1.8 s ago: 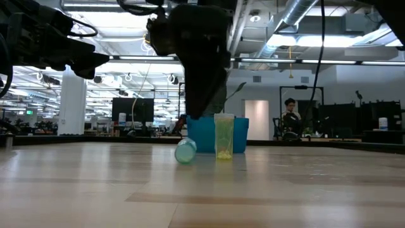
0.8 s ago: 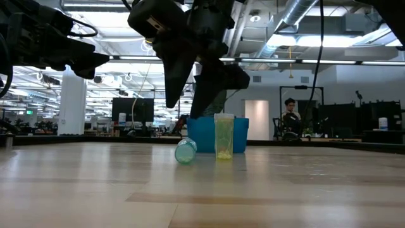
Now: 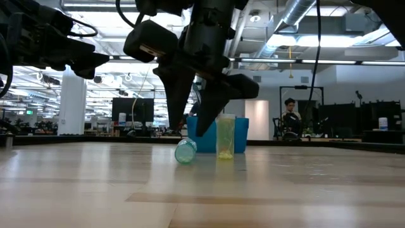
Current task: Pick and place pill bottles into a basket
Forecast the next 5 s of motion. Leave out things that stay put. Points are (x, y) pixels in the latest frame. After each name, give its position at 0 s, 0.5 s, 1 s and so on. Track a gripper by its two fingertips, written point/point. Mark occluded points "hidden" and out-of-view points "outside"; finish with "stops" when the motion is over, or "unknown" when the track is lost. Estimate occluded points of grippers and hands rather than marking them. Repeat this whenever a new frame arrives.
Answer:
teal pill bottle: (186, 151) (186, 151) (186, 151) (181, 151) (184, 130) (193, 95) (201, 69) (200, 81) (200, 94) (200, 104) (202, 112)
yellow bottle with pale pills: (225, 136) (227, 137) (232, 136) (245, 146) (251, 149) stops
robot's right gripper: (175, 129)/(198, 135) (174, 136)/(197, 141) (175, 142)/(198, 146) (170, 162)/(193, 165) (175, 160)/(187, 161) (160, 111)/(171, 115) (202, 65)/(208, 66) (200, 82)/(206, 81) (196, 98)/(202, 97) (192, 110)/(198, 109) (195, 116)/(200, 115)

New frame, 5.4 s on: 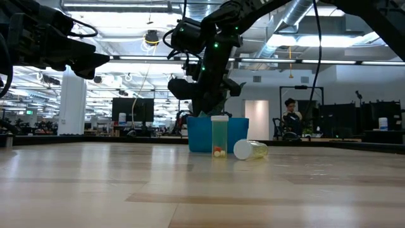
robot's right gripper: (196, 117)/(201, 116) (195, 117)/(201, 116) (193, 117)/(200, 115) (191, 116)/(198, 116) (188, 93)/(194, 91) (257, 63)/(252, 65) (275, 93)/(264, 94) (262, 130)/(250, 128) (258, 134)/(246, 131) (262, 144)/(249, 141) (260, 153)/(248, 150)

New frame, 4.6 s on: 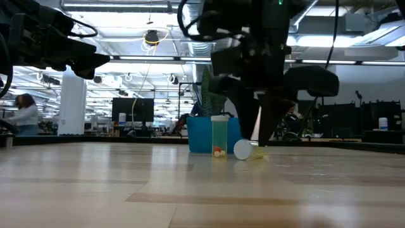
yellow bottle with pale pills: (251, 149) (256, 150) (276, 126) (237, 105) (197, 84) (201, 95) (204, 104) (203, 109) (202, 111) (202, 111) (202, 115)
robot's right gripper: (260, 146)/(247, 143) (261, 153)/(250, 150) (275, 126)/(268, 126) (223, 70)/(225, 69) (192, 82)/(197, 82) (195, 94)/(201, 94) (200, 102)/(206, 103) (197, 108)/(202, 108) stops

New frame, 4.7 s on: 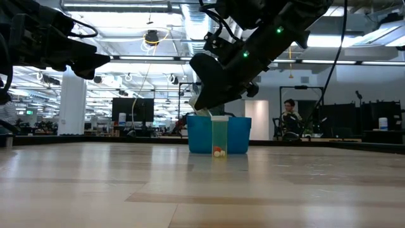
yellow bottle with pale pills: (202, 111) (201, 117) (200, 123) stops
robot's right gripper: (196, 108)/(202, 108) (196, 108)/(202, 108) (194, 108)/(204, 108) (188, 91)/(197, 91) (201, 62)/(203, 68) (220, 92)/(220, 94) (217, 111)/(216, 111) (218, 117)/(218, 114) (222, 120)/(221, 118) stops

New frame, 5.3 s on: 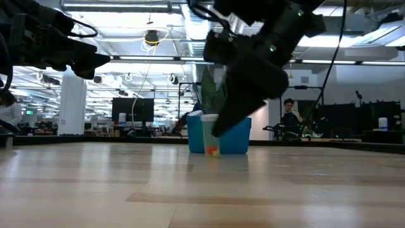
bottle with red and white pills: (211, 136) (204, 136) (201, 136) (199, 136) (197, 136) (195, 136) (193, 136) (192, 136) (188, 129) (178, 92) (200, 97)
robot's right gripper: (211, 133)/(211, 130) (207, 130)/(208, 128) (206, 128)/(207, 128) (202, 126)/(203, 125) (202, 126)/(203, 125) (200, 125)/(202, 124) (194, 119)/(196, 119) (186, 131)/(189, 130) (184, 129)/(187, 128) (167, 61)/(171, 65) (207, 79)/(212, 79)

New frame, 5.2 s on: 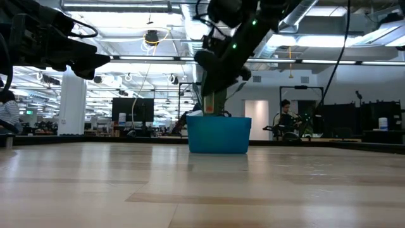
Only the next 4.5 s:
bottle with red and white pills: (209, 99) (208, 111) (208, 122) hidden hidden hidden hidden hidden hidden hidden
robot's right gripper: (203, 94)/(209, 94) (201, 106)/(206, 106) (197, 116)/(202, 115) (198, 116)/(202, 115) (197, 116)/(202, 114) (195, 115)/(201, 113) (195, 45)/(202, 48) outside outside outside/(313, 7)

